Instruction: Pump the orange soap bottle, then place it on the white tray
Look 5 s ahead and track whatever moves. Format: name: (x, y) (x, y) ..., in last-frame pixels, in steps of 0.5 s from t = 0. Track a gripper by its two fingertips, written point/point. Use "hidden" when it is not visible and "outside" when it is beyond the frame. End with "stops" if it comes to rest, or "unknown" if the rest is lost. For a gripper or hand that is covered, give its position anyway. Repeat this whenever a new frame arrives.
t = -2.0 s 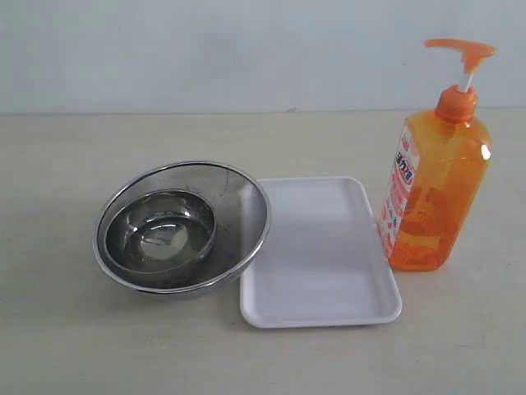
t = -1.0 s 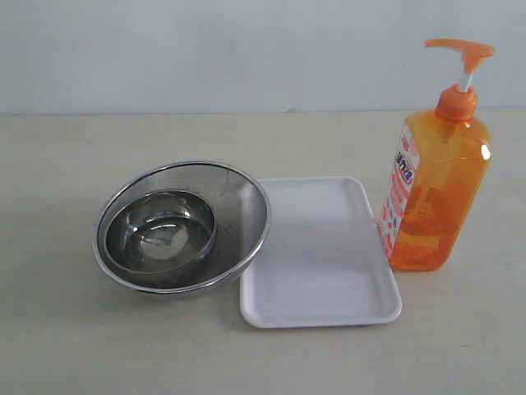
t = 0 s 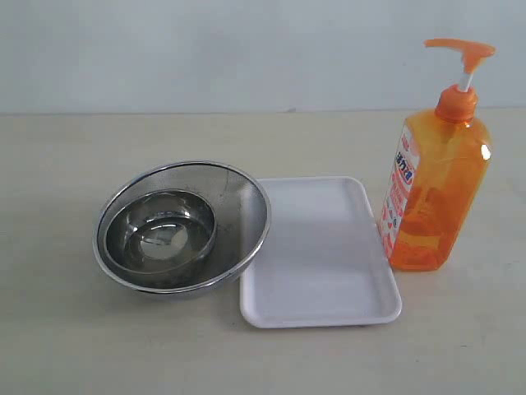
robot's right gripper: outside outside outside outside outside outside outside (448, 137)/outside (477, 113)/outside (447, 82)/outside (403, 125)/(496, 103)

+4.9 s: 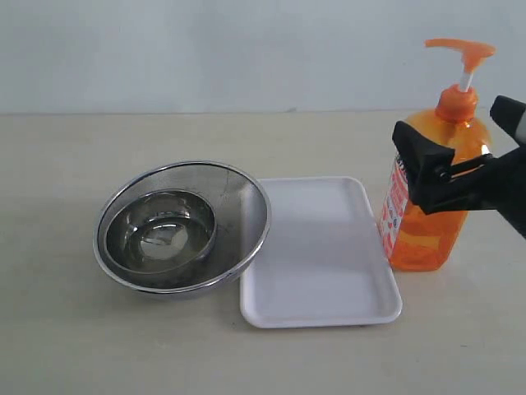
orange soap pump bottle: (434, 179) (434, 179) (433, 179) (432, 178) (431, 177) (431, 176) (436, 165) (440, 109) (380, 52) (225, 21) (85, 48)
robot's right gripper: (404, 123)/(498, 100) (393, 162)/(477, 144) (390, 174)/(471, 159) (379, 189)/(455, 177) (387, 182)/(448, 176) (397, 180)/(446, 176) (401, 179)/(452, 173) (405, 114)/(462, 104) (339, 48)/(404, 25) outside (9, 36)/outside

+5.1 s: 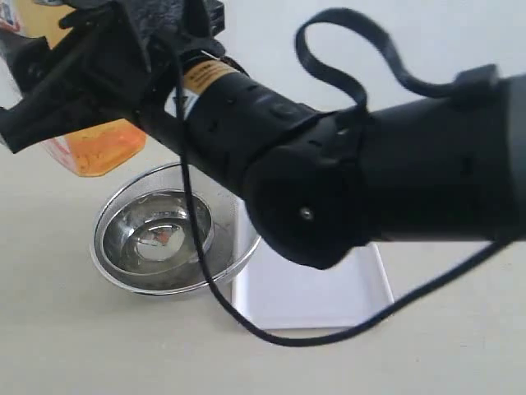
orange soap pump bottle: (67, 53) (26, 95) (39, 120) (43, 129) (33, 128) (28, 144) (30, 149) (38, 153) (44, 167) (45, 170) (46, 174)
steel mesh strainer: (179, 227) (179, 227) (179, 227) (179, 227) (179, 227) (182, 227) (190, 227) (192, 227) stops
small steel bowl: (157, 235) (157, 235) (157, 235) (157, 235) (157, 235) (160, 235) (167, 235) (169, 234) stops
white rectangular tray: (309, 253) (309, 253) (309, 253) (309, 253) (309, 253) (311, 253) (321, 253) (324, 253) stops
robot's right gripper: outside outside/(40, 72) outside/(60, 109) (9, 141)/(67, 118) outside/(55, 115) outside/(50, 129) outside/(55, 133) (10, 172)/(67, 146) (13, 178)/(69, 151) (14, 182)/(69, 155) (15, 186)/(70, 160)

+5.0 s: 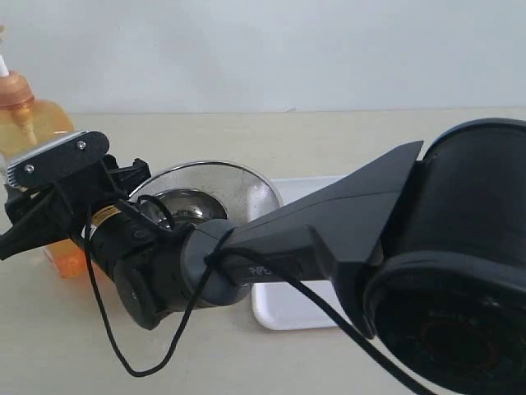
orange soap pump bottle: (46, 174) (47, 184) (51, 193) stops
robot's right gripper: (15, 186)/(70, 160) (21, 198)/(74, 170) outside/(74, 138) outside/(58, 108) outside/(47, 98) outside/(29, 80) outside/(15, 95) (12, 169)/(19, 166) (101, 154)/(102, 154) (273, 139)/(273, 139) (296, 139)/(297, 138)

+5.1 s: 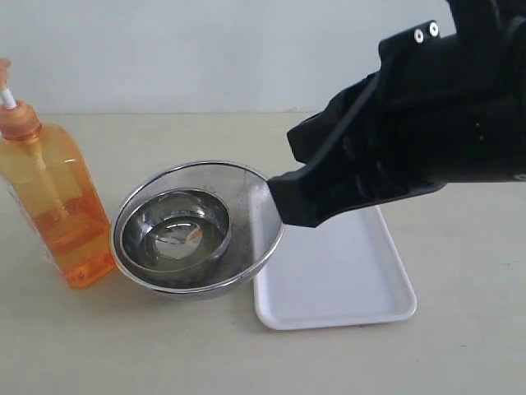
robot's left gripper: outside outside outside outside outside outside outside (2, 208)/(6, 207) (11, 215)/(20, 214) outside outside

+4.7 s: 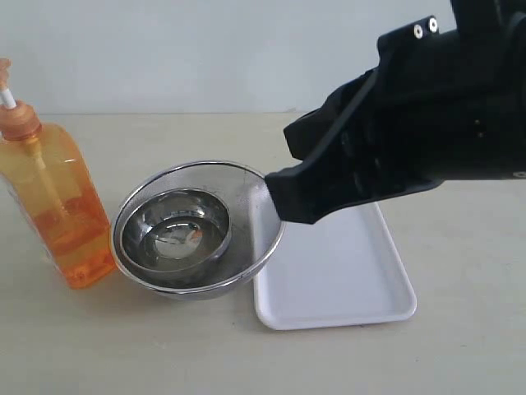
orange soap pump bottle: (51, 193) (51, 193) (51, 193) (52, 192) (55, 183) (55, 180) (55, 180) (55, 180) (55, 180) (56, 179) (59, 177)
robot's left gripper: outside outside outside outside outside outside outside outside/(63, 198) (2, 191)/(83, 191) (12, 185)/(91, 186) (18, 178)/(96, 177)

